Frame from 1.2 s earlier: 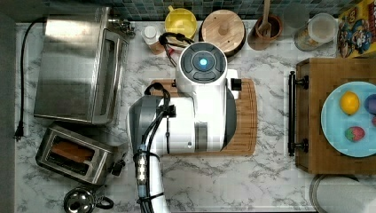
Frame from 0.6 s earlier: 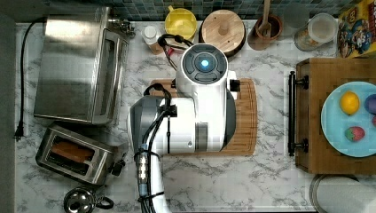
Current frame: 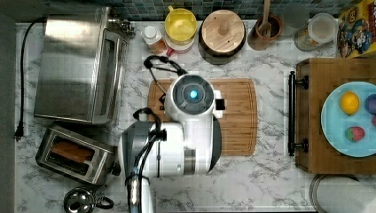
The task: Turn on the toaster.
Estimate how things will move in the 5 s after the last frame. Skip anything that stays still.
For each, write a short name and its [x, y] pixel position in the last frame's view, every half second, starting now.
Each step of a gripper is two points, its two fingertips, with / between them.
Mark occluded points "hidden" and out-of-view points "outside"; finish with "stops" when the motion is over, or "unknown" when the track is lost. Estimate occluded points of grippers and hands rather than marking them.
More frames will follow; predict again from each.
gripper: [180, 118]/[175, 114] [164, 134]/[160, 131] [156, 145]/[151, 142] [144, 173]/[140, 170] [136, 179]/[131, 177] [131, 170]/[126, 168] [124, 171]/[119, 170] [127, 171]/[122, 170] [126, 169]/[122, 168] [127, 168]/[123, 167] [130, 167]/[126, 167]

